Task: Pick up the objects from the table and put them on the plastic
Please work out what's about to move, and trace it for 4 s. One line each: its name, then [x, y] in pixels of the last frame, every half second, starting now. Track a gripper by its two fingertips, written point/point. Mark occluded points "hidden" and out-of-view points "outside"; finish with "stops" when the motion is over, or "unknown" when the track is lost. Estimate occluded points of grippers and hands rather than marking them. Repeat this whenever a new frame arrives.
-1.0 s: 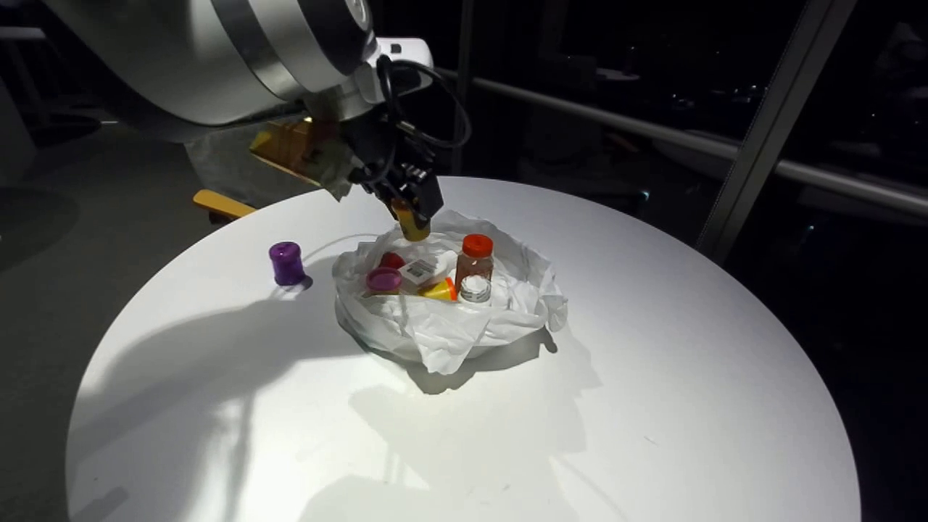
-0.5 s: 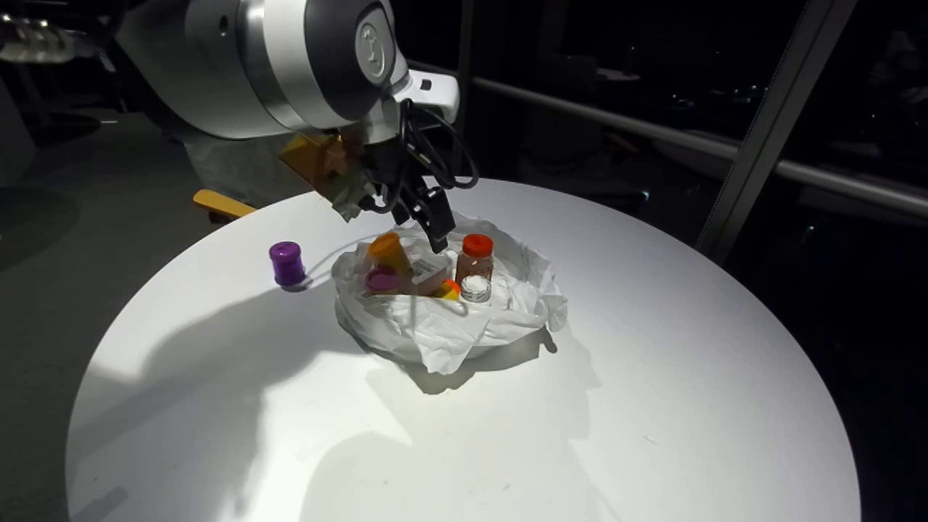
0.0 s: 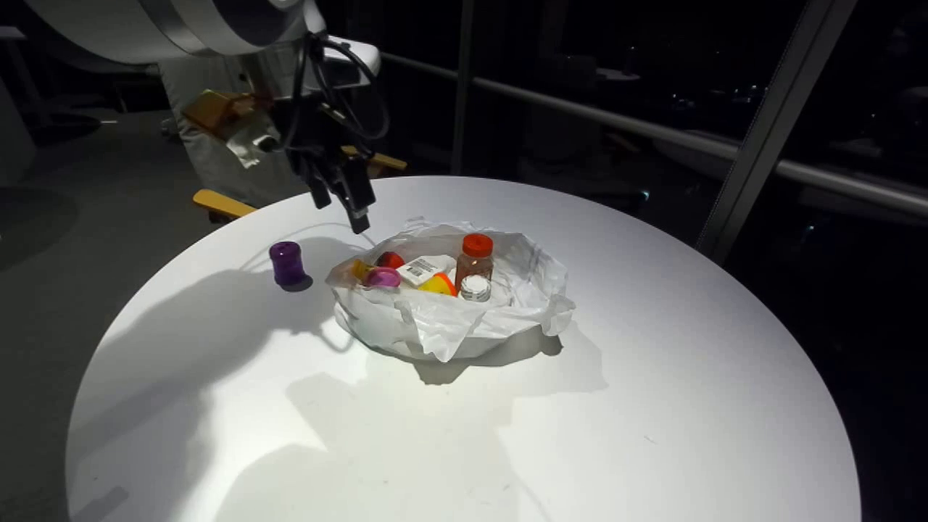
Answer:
purple jar: [287, 264] [287, 264] [287, 264] [288, 264] [298, 258] [344, 250] [403, 240] hidden hidden
gripper: [362, 228]/[326, 206] [284, 240]/[244, 221] [274, 262]/[234, 244] [303, 268]/[268, 252] [313, 263]/[293, 255] [351, 209]/[331, 203] [425, 217]/[405, 209] [462, 250]/[441, 239] [471, 236]/[437, 208]

